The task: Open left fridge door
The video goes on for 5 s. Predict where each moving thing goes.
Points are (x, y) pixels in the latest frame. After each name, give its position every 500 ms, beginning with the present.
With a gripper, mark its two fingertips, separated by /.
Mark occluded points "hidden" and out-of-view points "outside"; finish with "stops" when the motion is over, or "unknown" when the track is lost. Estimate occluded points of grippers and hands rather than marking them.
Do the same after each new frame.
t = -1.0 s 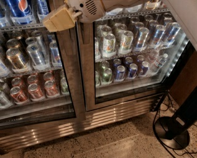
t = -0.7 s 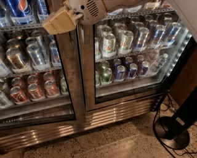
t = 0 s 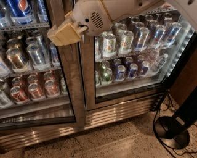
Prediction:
steel-framed glass fridge door: (39, 67) (39, 68) (39, 69) (39, 69) (39, 69) (39, 69) (39, 70) (39, 70) (39, 68) (39, 69) (36, 79)
robot gripper with yellow fingers: (49, 34)/(54, 28) (49, 39)/(53, 32) (49, 39)/(53, 32) (49, 40)/(52, 34) (48, 41)/(52, 35) (47, 42)/(51, 36) (47, 43)/(51, 37) (55, 50)/(59, 44) (81, 68)/(83, 62) (116, 71)/(117, 66) (128, 63)/(128, 59)

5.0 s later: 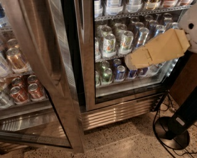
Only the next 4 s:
steel-framed glass fridge door: (36, 79) (32, 86) (29, 90) (27, 92) (27, 92) (26, 93) (25, 94) (23, 100) (21, 109)
robot gripper with yellow fingers: (128, 63)/(128, 59) (125, 61)/(126, 57) stops

